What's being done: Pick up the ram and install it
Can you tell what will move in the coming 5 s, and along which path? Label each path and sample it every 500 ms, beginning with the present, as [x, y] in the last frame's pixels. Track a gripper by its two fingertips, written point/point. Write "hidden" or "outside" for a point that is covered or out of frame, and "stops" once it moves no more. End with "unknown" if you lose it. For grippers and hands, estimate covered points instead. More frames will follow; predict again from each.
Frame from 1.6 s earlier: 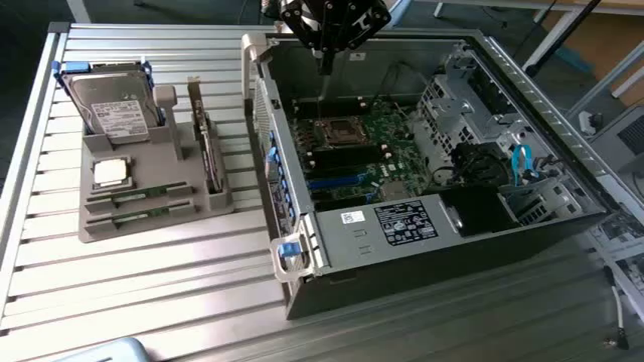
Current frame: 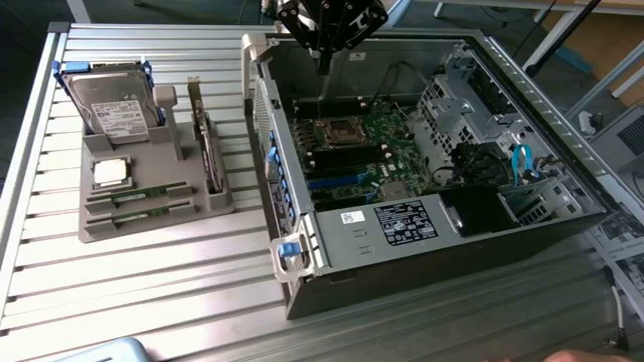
black robot gripper: [319, 74]/[325, 74] [314, 75]/[320, 75] [309, 75]/[315, 75] [305, 75]/[311, 75] [300, 75]/[306, 75] [293, 75]/[299, 75] [285, 75]/[291, 75] [279, 75]/[285, 75] [269, 76]/[275, 76] [260, 76]/[266, 76] [252, 76]/[259, 76]

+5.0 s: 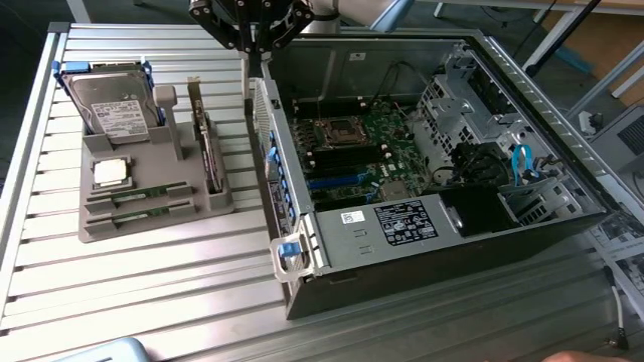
black robot gripper: [252, 76]/[259, 76] [244, 77]/[251, 77] [236, 77]/[244, 77] [229, 77]/[236, 77] [224, 77]/[231, 77] [215, 78]/[222, 78] [205, 79]/[213, 79] [193, 79]/[201, 79] [179, 80]/[187, 80] [159, 80]/[167, 80] [148, 80]/[156, 80]

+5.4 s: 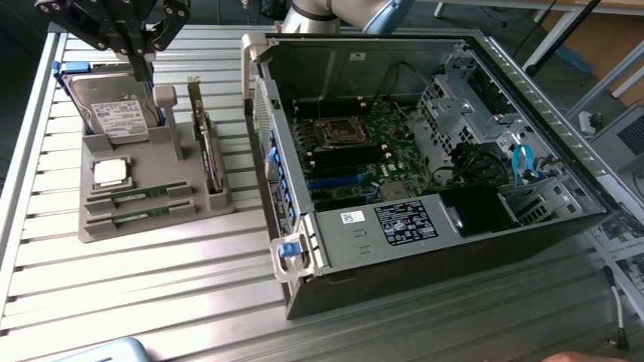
black robot gripper: [139, 80]/[148, 80] [127, 81]/[136, 81] [115, 81]/[124, 81] [111, 82]/[120, 82] [109, 82]/[118, 82] [106, 82]/[115, 82] stops

